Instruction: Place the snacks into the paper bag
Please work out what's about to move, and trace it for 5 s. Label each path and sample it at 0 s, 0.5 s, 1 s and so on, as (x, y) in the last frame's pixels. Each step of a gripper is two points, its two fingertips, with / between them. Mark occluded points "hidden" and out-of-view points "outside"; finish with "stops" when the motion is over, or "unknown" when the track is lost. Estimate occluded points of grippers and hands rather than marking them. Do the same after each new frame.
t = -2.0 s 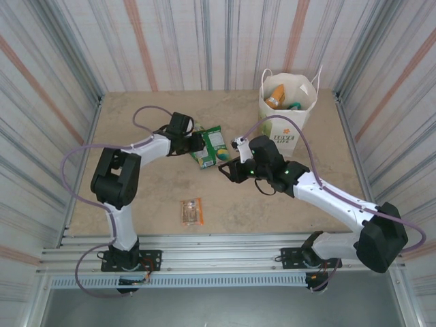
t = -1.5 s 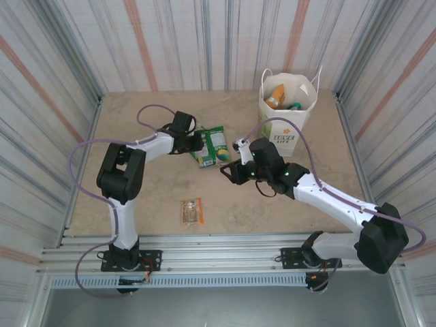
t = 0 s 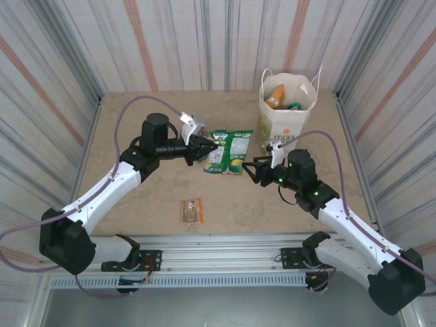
green snack packet with white labels: (228, 152) (234, 154) (240, 156) (269, 129) (295, 91) (295, 82) (295, 91) (285, 97) (281, 99) hidden hidden
robot's left gripper: (216, 145)/(216, 146) (223, 149)/(224, 150) (225, 146)/(225, 147) (213, 134)/(223, 145) (211, 138)/(222, 147) (209, 140)/(221, 148) (209, 142)/(221, 150) (209, 141)/(221, 150) (209, 142)/(221, 150) (209, 142)/(221, 150) (203, 144)/(216, 150)
robot's right gripper: (243, 165)/(254, 160) (247, 162)/(256, 153) (249, 163)/(249, 162) (275, 140)/(277, 139) (305, 97)/(307, 97) (303, 80)/(304, 80) (301, 100)/(303, 100) (290, 102)/(291, 102) (283, 107)/(284, 107) (296, 102)/(307, 103) (290, 94)/(303, 93)

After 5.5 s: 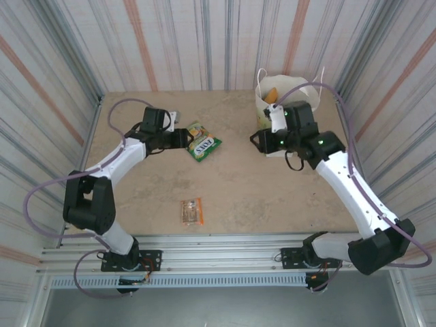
green and yellow Fox's candy packet: (198, 141) (198, 141) (198, 141) (203, 143) (203, 144) (204, 145) (221, 145) (229, 159) (233, 158) (258, 131) (277, 108)
robot's left gripper: (179, 140)/(193, 139) (175, 132)/(189, 130) (178, 134)/(190, 132) (184, 144)/(195, 142) (190, 144)/(198, 145) (193, 142)/(194, 142) (207, 142)/(208, 143) (214, 154)/(215, 156) (215, 153)/(215, 155) (205, 135)/(216, 151) (207, 144)/(219, 156)
robot's right gripper: (252, 139)/(263, 136) (216, 170)/(225, 164) (211, 173)/(219, 168) (210, 175)/(217, 169) (210, 176)/(218, 170) (223, 170)/(232, 164) (237, 161)/(248, 153) (240, 162)/(249, 153) (239, 164)/(241, 161) (257, 147)/(258, 146) (305, 86)/(307, 86)

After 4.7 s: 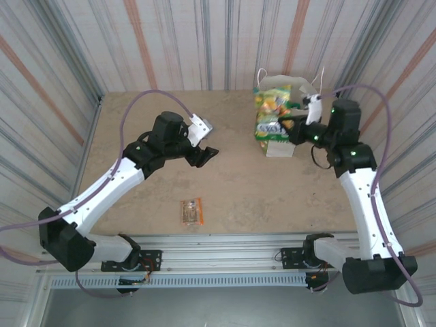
green and yellow Fox's candy packet: (272, 114) (281, 104) (289, 95) (287, 94) (281, 97) hidden hidden hidden hidden hidden hidden
small clear snack packet with orange edge: (192, 212) (192, 212) (192, 212) (192, 212) (192, 212) (192, 212) (192, 212) (192, 212) (192, 211) (195, 204) (203, 189)
robot's left gripper: (205, 138)/(217, 152) (208, 145)/(220, 157) (210, 146)/(222, 158) (211, 146)/(223, 157) (211, 146)/(223, 157) (210, 150)/(222, 159) (195, 181)/(207, 183) (178, 207)/(190, 206) (178, 213)/(188, 212) (188, 208)/(189, 208) (198, 187)/(199, 187)
robot's right gripper: (278, 121)/(280, 121) (306, 79)/(308, 79) (296, 100)/(298, 100) (284, 101)/(285, 102) (293, 103)/(302, 104) (295, 95)/(306, 96) (273, 141)/(283, 140) (232, 196)/(241, 195) (215, 204)/(223, 203) (217, 204)/(225, 203) (222, 188)/(230, 187)

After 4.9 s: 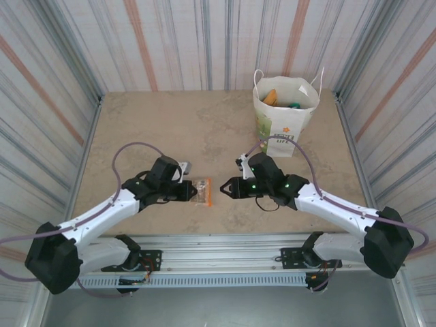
small clear snack packet with orange edge: (200, 192) (212, 178) (216, 175) (240, 154) (274, 120) (285, 92) (276, 91) (272, 98) (271, 99) (271, 99) (257, 107)
white LOVE LIFE paper bag: (284, 114) (284, 114) (284, 114) (284, 114) (284, 114) (284, 114) (284, 114) (284, 114) (284, 114) (284, 114) (268, 121)
robot's left gripper: (195, 192)/(196, 192) (206, 179)/(207, 179) (210, 175)/(212, 175) (206, 173)/(215, 176) (209, 156)/(220, 160) (220, 144)/(231, 150) (224, 135)/(235, 141) (233, 111)/(245, 117) (246, 83)/(258, 86) (260, 86)/(260, 86) (257, 87)/(258, 87)
robot's right gripper: (222, 189)/(230, 189) (217, 180)/(224, 179) (215, 177)/(216, 176) (232, 166)/(232, 166) (277, 117)/(278, 117) (286, 88)/(287, 88) (280, 88)/(284, 91) (299, 81)/(309, 84) (318, 78)/(329, 82) (315, 78)/(325, 83) (309, 77)/(309, 77)

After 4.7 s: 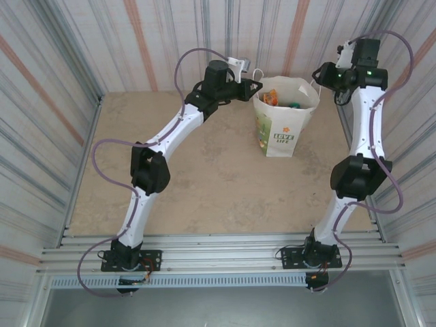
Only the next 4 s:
small clear snack packet with orange edge: (271, 99) (248, 112) (224, 125) (210, 133) stops
white LOVE LIFE paper bag: (284, 114) (258, 125) (232, 135) (215, 142) stops
robot's left gripper: (261, 86)/(261, 86) (249, 91)/(250, 91) (211, 100)/(211, 100) (181, 122)/(186, 123) (156, 128)/(176, 130) (133, 158)/(159, 159) (127, 162)/(151, 162) (127, 152)/(151, 151) (128, 153)/(151, 152)
robot's right gripper: (313, 75)/(322, 79) (301, 76)/(301, 76) (262, 96)/(262, 96) (241, 108)/(246, 108) (265, 114)/(279, 115) (294, 145)/(317, 151) (294, 148)/(316, 153) (290, 151)/(311, 154) (290, 149)/(312, 152)

